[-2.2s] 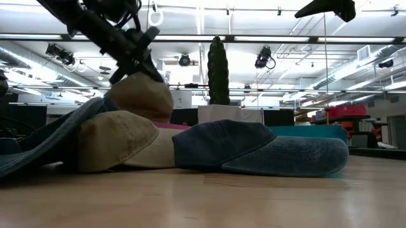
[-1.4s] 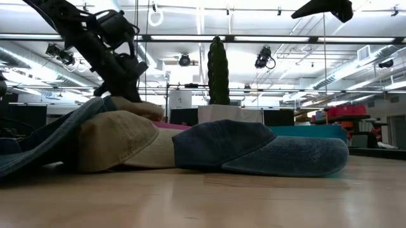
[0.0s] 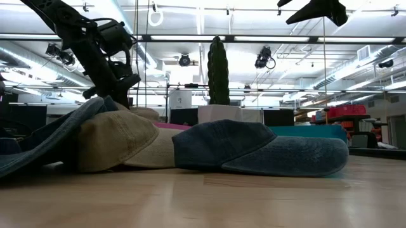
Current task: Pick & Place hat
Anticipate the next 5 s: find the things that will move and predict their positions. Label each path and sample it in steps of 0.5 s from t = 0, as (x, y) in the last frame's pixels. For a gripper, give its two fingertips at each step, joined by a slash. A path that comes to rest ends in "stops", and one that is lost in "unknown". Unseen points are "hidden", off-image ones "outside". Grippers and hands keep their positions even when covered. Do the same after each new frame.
blue denim cap: (260, 148) (260, 148) (260, 148) (260, 148) (260, 148) (260, 148) (260, 148) (256, 148) (248, 146) (257, 134) (277, 95)
robot's left gripper: (126, 113)/(129, 112) (119, 110)/(132, 105) (143, 28)/(147, 10) (147, 2)/outside (157, 19)/outside (165, 38)/(171, 16) (177, 26)/(181, 5) (175, 18)/(175, 6) (172, 23)/(172, 10) stops
robot's right gripper: (279, 7)/(287, 23) (279, 6)/(287, 23) outside/(290, 18) (302, 20)/(308, 37) (328, 69)/(343, 89) (334, 106)/(351, 128) (324, 121)/(342, 144) (296, 125)/(314, 150) (289, 132)/(295, 140) (300, 99)/(300, 99) (317, 52)/(318, 53)

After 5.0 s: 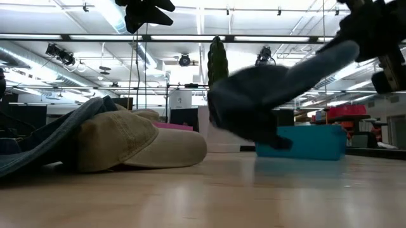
blue denim cap: (277, 95) (265, 19) hidden hidden hidden hidden hidden hidden hidden hidden hidden
robot's left gripper: (172, 23)/(173, 11) (181, 14)/(186, 3) (187, 12)/(193, 0) outside outside outside outside outside outside outside outside
robot's right gripper: (317, 52)/(318, 53) outside outside outside outside outside outside outside outside outside outside

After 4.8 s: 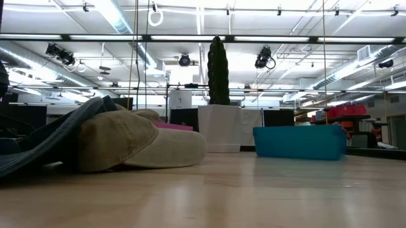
blue denim cap: hidden hidden hidden hidden hidden hidden hidden (273, 0) (256, 4) (243, 8) (241, 10)
robot's right gripper: outside outside outside outside outside outside outside outside outside outside outside/(243, 3)

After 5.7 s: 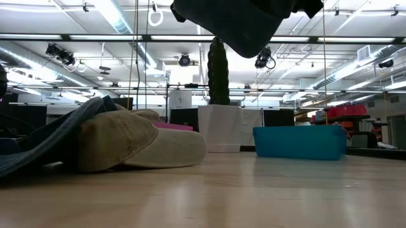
blue denim cap: (238, 13) (234, 18) (240, 11) (254, 0) (282, 8) (294, 46) (301, 76) (301, 97) (301, 110) (304, 118) (307, 127)
robot's left gripper: outside outside outside (215, 5)/outside stops
robot's right gripper: outside/(244, 3) outside outside outside outside (289, 11)/(289, 11) (290, 46)/(290, 46) (289, 63)/(289, 63) (291, 82)/(291, 82) (289, 92)/(289, 92) (295, 112)/(296, 112)

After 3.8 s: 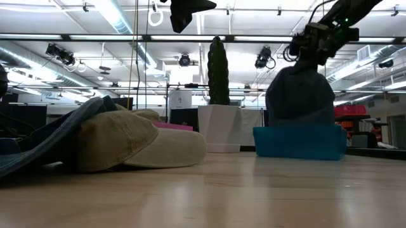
blue denim cap: (300, 106) (303, 115) (306, 123) (306, 127) (305, 126) (306, 124) (306, 127) (306, 132) (305, 136) stops
robot's left gripper: (214, 5)/outside (214, 6)/outside (214, 6)/outside (214, 8)/outside (214, 8)/outside (215, 9)/outside (215, 9)/outside (215, 9)/outside (215, 9)/outside (213, 13)/outside (212, 15)/outside
robot's right gripper: (291, 73)/(291, 73) (287, 86)/(287, 86) (293, 107)/(293, 107) (293, 113)/(293, 113) (292, 111)/(292, 111) (295, 105)/(295, 105) (299, 109)/(299, 109) (306, 117)/(307, 118) (307, 108)/(312, 108) (302, 70)/(309, 76) (314, 31)/(314, 32)

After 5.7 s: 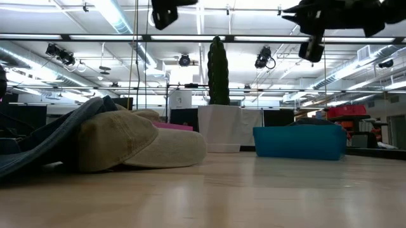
blue denim cap: (54, 138) (54, 138) (54, 138) (54, 138) (54, 138) (54, 135) (53, 119) (55, 93) (66, 56) (69, 43) (101, 22)
tan baseball cap: (134, 141) (134, 141) (134, 141) (134, 141) (134, 141) (135, 141) (136, 138) (154, 139) (180, 141) stops
robot's left gripper: (193, 2)/outside (114, 33)/(118, 15) (92, 73)/(113, 60) (101, 105)/(127, 98) (100, 108)/(122, 103) (105, 111)/(113, 109) (104, 103)/(105, 103) (106, 56)/(107, 56) (109, 14)/(109, 13) outside outside

